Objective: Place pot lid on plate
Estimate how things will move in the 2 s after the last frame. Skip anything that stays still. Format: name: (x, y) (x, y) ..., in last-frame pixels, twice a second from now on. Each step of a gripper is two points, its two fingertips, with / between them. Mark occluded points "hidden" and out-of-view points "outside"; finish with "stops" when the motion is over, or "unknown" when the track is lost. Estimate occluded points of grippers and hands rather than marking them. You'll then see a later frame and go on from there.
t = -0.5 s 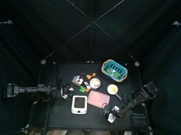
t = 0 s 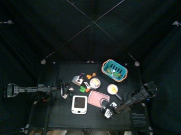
pot lid: (105, 110) (100, 102) (99, 99) stops
right gripper: (104, 110)/(105, 109) (100, 102)/(101, 101) (98, 100)/(100, 98) (98, 100)/(101, 97) (97, 100)/(101, 97)

